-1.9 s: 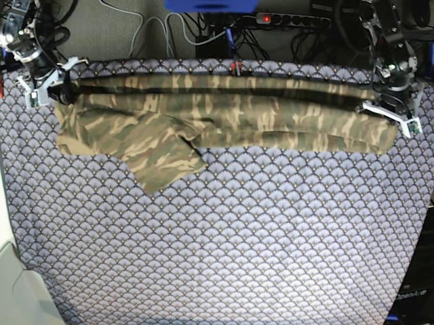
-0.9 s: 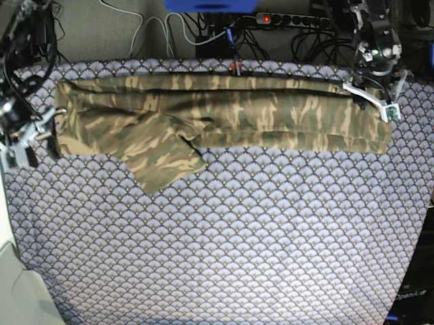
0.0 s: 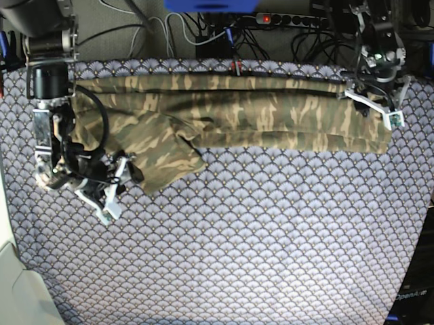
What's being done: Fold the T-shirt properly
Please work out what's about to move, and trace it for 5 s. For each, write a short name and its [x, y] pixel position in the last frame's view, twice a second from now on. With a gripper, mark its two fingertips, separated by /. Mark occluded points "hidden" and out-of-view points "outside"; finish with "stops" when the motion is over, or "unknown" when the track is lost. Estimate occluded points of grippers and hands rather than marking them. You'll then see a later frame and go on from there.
camouflage T-shirt: [214, 118] [214, 118] [214, 118] [215, 118] [217, 117] [219, 115] [221, 114] stops
robot's left gripper: [382, 110]/[363, 115] [380, 112]/[362, 116] [384, 122]/[365, 126] [397, 118]/[378, 124] [412, 111]/[394, 117] [417, 114]/[399, 120] [419, 109]/[402, 115] outside/[412, 123] [412, 119]/[389, 128] [407, 137]/[383, 146] [395, 121]/[373, 132]
robot's right gripper: [141, 178]/[125, 188] [150, 178]/[135, 186] [152, 179]/[148, 182] [161, 171]/[160, 172] [131, 146]/[129, 147] [121, 104]/[119, 105] [100, 110]/[99, 111] [93, 113]/[91, 114] [101, 110]/[99, 111] stops

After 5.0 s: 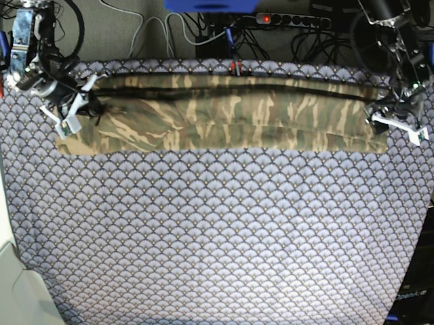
camouflage T-shirt: [222, 114] [222, 114] [222, 114] [219, 114] [208, 113] [191, 114] [176, 115] [170, 114] stops
robot's left gripper: [395, 121]/[373, 132] [380, 128]/[357, 136] [379, 118]/[363, 124] [372, 124]/[369, 125] [349, 129]/[346, 130] [268, 138]/[265, 138] [198, 150]/[195, 149] [173, 143]/[171, 144] [161, 129]/[158, 129] [155, 143]/[140, 146] [237, 125]/[223, 130]
robot's right gripper: [101, 112]/[99, 113] [101, 112]/[99, 113] [101, 115]/[99, 116] [100, 115]/[99, 116] [100, 115]/[99, 115] [100, 117]/[99, 118] [100, 117]/[99, 117] [100, 116]/[99, 117] [100, 116]/[99, 117] [100, 116]/[99, 117] [94, 120]/[92, 120]

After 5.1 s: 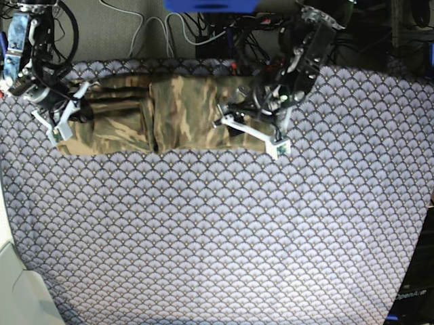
robot's left gripper: [250, 118]/[227, 127] [257, 114]/[216, 128] [261, 135]/[220, 151] [301, 127]/[265, 150] [300, 115]/[265, 137] stops
robot's right gripper: [92, 118]/[90, 119] [72, 128]/[50, 135] [74, 119]/[54, 123] [71, 117]/[51, 120] [73, 114]/[53, 117] [90, 117]/[73, 118] [86, 119]/[71, 120] [87, 122]/[73, 124] [88, 125]/[74, 127] [101, 120]/[87, 123] [112, 114]/[98, 118]

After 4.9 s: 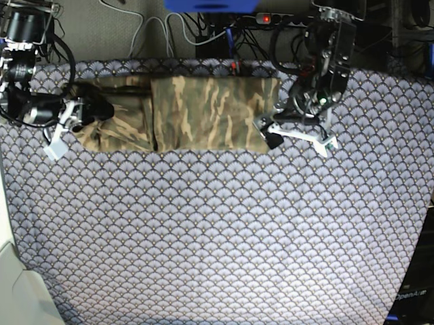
camouflage T-shirt: [175, 114] [177, 114] [180, 114] [186, 115] [194, 116] [206, 114] [213, 114] [218, 115] [223, 115] stops
robot's left gripper: [301, 114]/[266, 136] [301, 114]/[266, 136] [301, 114]/[266, 136] [326, 120]/[292, 144] [342, 106]/[311, 133] [360, 96]/[332, 125] [364, 83]/[338, 113] [364, 85]/[337, 114] [363, 84]/[337, 114] [363, 84]/[336, 113] [368, 75]/[341, 103]
robot's right gripper: [111, 114]/[97, 118] [117, 114]/[101, 118] [108, 116]/[106, 116] [100, 128]/[97, 129] [138, 135]/[135, 137] [208, 117]/[205, 120] [234, 119]/[232, 121] [253, 124]/[251, 126] [270, 114]/[260, 122] [288, 127]/[278, 143] [207, 145]/[202, 150]

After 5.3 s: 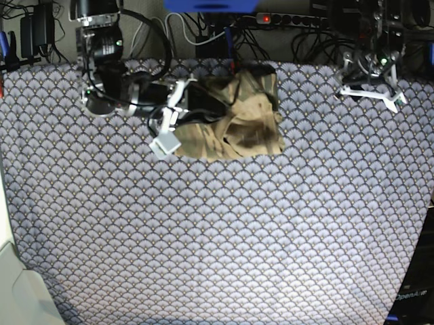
camouflage T-shirt: [225, 115] [228, 115] [228, 114] [226, 114] [225, 114] [225, 113] [226, 114] [226, 116] [226, 118] [220, 129] [211, 148]
robot's left gripper: [363, 79]/[348, 91] [360, 74]/[348, 84] [360, 71]/[348, 81] [358, 65]/[346, 75] [358, 61]/[346, 71] [356, 61]/[344, 71] [317, 46]/[316, 46] [261, 69]/[261, 69] [262, 76]/[262, 76] [263, 104]/[263, 104] [263, 151]/[263, 151]
robot's right gripper: [222, 114]/[218, 117] [245, 105]/[241, 108] [259, 107]/[256, 113] [283, 132]/[280, 136] [283, 126]/[280, 130] [286, 136]/[283, 141] [239, 126]/[236, 132] [230, 106]/[227, 112] [205, 109]/[202, 115] [164, 126]/[160, 130] [137, 118]/[133, 122]

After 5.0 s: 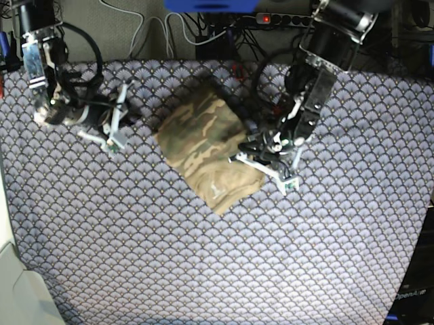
camouflage T-shirt: [211, 148] [211, 149] [211, 152] [210, 152] [210, 152] [214, 151] [219, 150] stops
robot's left gripper: [263, 150]/[262, 151] [265, 153]/[265, 153] [262, 171]/[261, 171] [254, 188]/[254, 188] [272, 170]/[272, 170] [257, 189]/[257, 189] [259, 200]/[259, 201] [340, 150]/[340, 150] [315, 99]/[315, 99] [316, 96]/[316, 96] [314, 90]/[314, 90]
robot's right gripper: [141, 115]/[136, 119] [141, 149]/[136, 153] [160, 124]/[155, 128] [145, 117]/[140, 122] [152, 131]/[147, 135] [189, 98]/[184, 103] [162, 111]/[156, 116] [205, 133]/[199, 138] [265, 124]/[261, 129] [255, 126]/[251, 129] [252, 131]/[248, 136]

